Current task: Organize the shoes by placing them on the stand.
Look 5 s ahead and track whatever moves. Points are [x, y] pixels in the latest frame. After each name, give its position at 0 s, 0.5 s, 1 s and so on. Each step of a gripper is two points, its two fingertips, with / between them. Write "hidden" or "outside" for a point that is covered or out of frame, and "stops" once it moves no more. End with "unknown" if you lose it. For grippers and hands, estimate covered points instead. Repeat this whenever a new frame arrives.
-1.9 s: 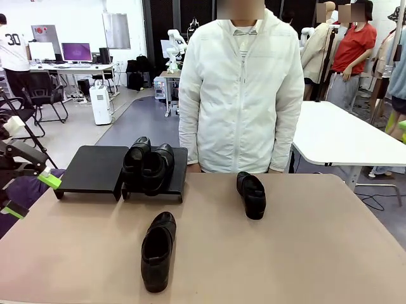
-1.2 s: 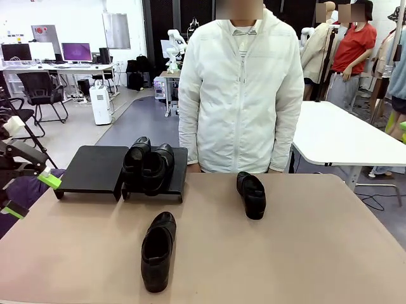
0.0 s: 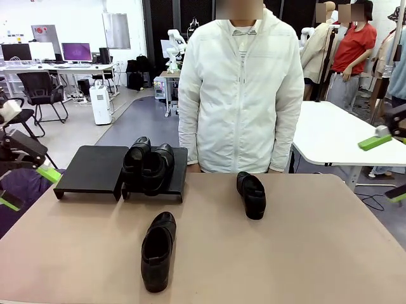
black leather shoe: [158, 252] [158, 252] [158, 252] [158, 252] [158, 252] [158, 252] [158, 252] [154, 252] [147, 253] [106, 226] [64, 199]
robot's left gripper: [59, 182]/[26, 204] [150, 230]/[108, 232] [153, 229]/[112, 230] [184, 245]/[149, 249] [188, 243]/[156, 248] [188, 246]/[157, 250] [181, 248]/[165, 249] [170, 250]/[169, 250] [154, 252]/[152, 251] [103, 246]/[102, 246] [108, 252]/[107, 251]

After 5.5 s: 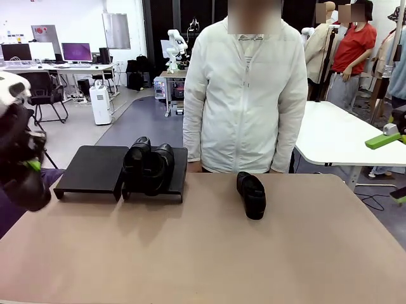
black leather shoe: [23, 173] [40, 169] [41, 167] [51, 164] [64, 160] [73, 159] stops
robot's left gripper: [39, 169]/[38, 169] [51, 162]/[50, 162] [50, 163]/[49, 163] [65, 143]/[64, 143] [76, 149]/[76, 149] [80, 157]/[79, 157] [88, 154]/[79, 153] [92, 146]/[70, 144] [93, 146]/[68, 142] [24, 172]/[16, 173] [5, 171]/[4, 179]

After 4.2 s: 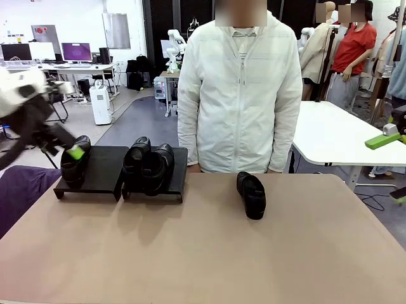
robot's left gripper: [79, 156]/[58, 153] outside outside outside stops
robot's right gripper: [392, 196]/[368, 147] [392, 196]/[368, 147] [392, 197]/[368, 147] [392, 197]/[368, 147] [380, 201]/[351, 156] [290, 202]/[254, 186] [292, 200]/[255, 184] [282, 191]/[250, 185] [270, 184]/[243, 181] [255, 191]/[230, 188] [253, 196]/[231, 194]

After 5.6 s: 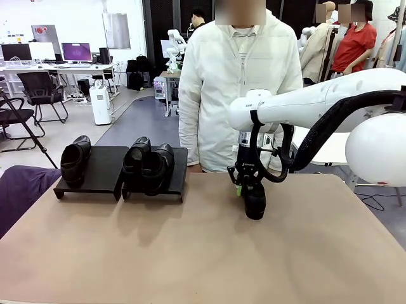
black leather shoe: [252, 195] [252, 194] [277, 213] [289, 239] [279, 247] [223, 244] [204, 244] stops
robot's right gripper: [246, 196]/[238, 196] [246, 192]/[245, 192] [262, 189]/[261, 189] [277, 229]/[276, 229] [260, 244]/[259, 244] [213, 245]/[212, 245] [196, 248]/[192, 248] [202, 239]/[181, 237] [253, 208]/[219, 198] [342, 216]/[322, 199] [345, 218]/[329, 202]

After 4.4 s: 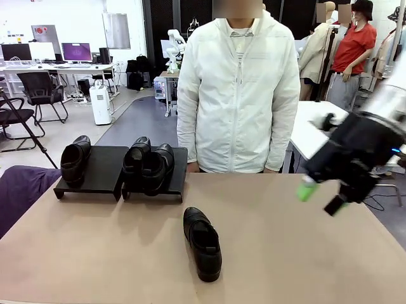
robot's left gripper: outside outside outside outside [117, 181]/[95, 185] [206, 212]/[173, 212] [207, 204]/[174, 204] [205, 227]/[172, 227] [207, 239]/[173, 242] [204, 246]/[172, 250] [200, 248]/[183, 251]
robot's right gripper: [331, 215]/[305, 198] [348, 215]/[333, 198] [344, 220]/[327, 204] stops

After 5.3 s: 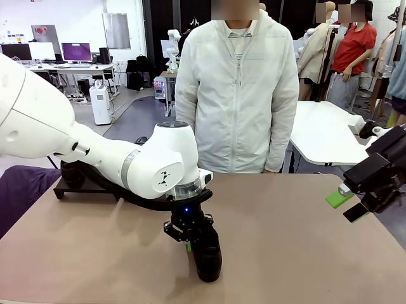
black leather shoe: [203, 244] [198, 225] [154, 217] [100, 211] [61, 199] [83, 162] [97, 144] [100, 153] [102, 161] stops
robot's left gripper: [194, 249]/[193, 249] [192, 231]/[190, 230] [94, 204]/[92, 203] [26, 207]/[25, 207] [38, 207]/[36, 207] [72, 147]/[70, 147] [88, 150]/[87, 150] [93, 162]/[92, 162] [95, 160]/[89, 161] [100, 145]/[83, 148] [83, 143]/[62, 149]

